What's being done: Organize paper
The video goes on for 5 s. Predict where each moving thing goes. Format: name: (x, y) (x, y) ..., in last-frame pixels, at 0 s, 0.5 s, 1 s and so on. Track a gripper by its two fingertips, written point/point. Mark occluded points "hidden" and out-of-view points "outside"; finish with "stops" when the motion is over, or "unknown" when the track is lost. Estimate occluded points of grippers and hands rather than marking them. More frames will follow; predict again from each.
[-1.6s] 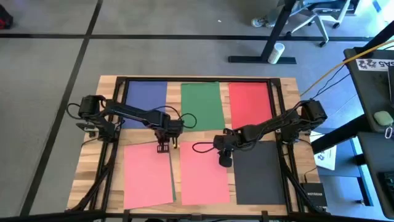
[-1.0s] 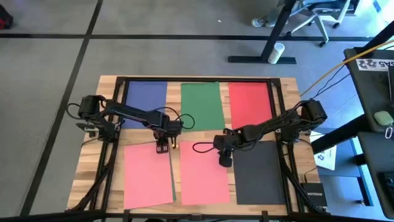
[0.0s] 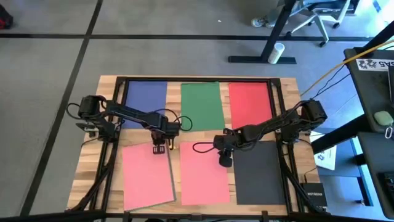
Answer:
pink paper sheet: (147, 173) (147, 173) (153, 172) (160, 170) (165, 169) (167, 169) (168, 169) (178, 169) (195, 171) (204, 173) (205, 171)
left gripper: (173, 148)/(161, 146) (174, 148)/(164, 146) (178, 145)/(173, 144) (179, 140)/(176, 139) (182, 139)/(179, 138) (182, 138)/(180, 138) (183, 138)/(181, 138) (183, 137)/(179, 135) (184, 136)/(179, 134) (184, 137)/(179, 135) (184, 139)/(179, 138)
right gripper: (224, 152)/(225, 144) (224, 152)/(225, 144) (223, 149)/(224, 143) (214, 146)/(218, 142) (200, 142)/(204, 139) (194, 142)/(197, 140) (188, 142)/(190, 140) (196, 144)/(198, 143) (213, 146)/(214, 144) (219, 144)/(220, 143) (217, 140)/(218, 138)

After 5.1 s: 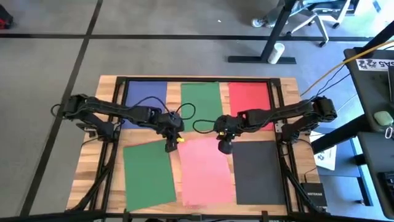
left gripper: (183, 140)/(179, 139) (183, 141)/(179, 139) (183, 142)/(179, 141) (182, 142)/(179, 141) (181, 146)/(177, 145) (179, 151)/(176, 150) (179, 155)/(175, 153) stops
right gripper: (217, 139)/(218, 138) (217, 141)/(220, 138) (218, 141)/(222, 138) (220, 141)/(224, 138) (221, 142)/(225, 139) (221, 143)/(225, 140) (222, 145)/(225, 142) (222, 145)/(225, 142) (222, 146)/(225, 143) (224, 147)/(227, 143) (226, 147)/(228, 143)

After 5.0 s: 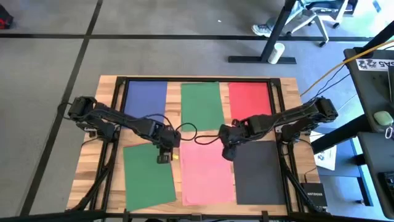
left gripper: (178, 157)/(174, 155) (179, 165)/(175, 163) (182, 170)/(179, 168) (182, 171)/(179, 170) stops
right gripper: (226, 147)/(228, 143) (228, 154)/(230, 150) (228, 163)/(230, 160) (230, 166)/(231, 162) (229, 165)/(230, 162) stops

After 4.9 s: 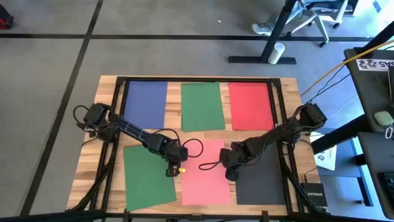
left gripper: (185, 170)/(182, 169) (185, 170)/(182, 169) (184, 170)/(181, 169) (183, 170)/(180, 168) (173, 163)/(165, 160) (174, 152)/(164, 149) (175, 149)/(163, 146) (175, 146)/(163, 145) stops

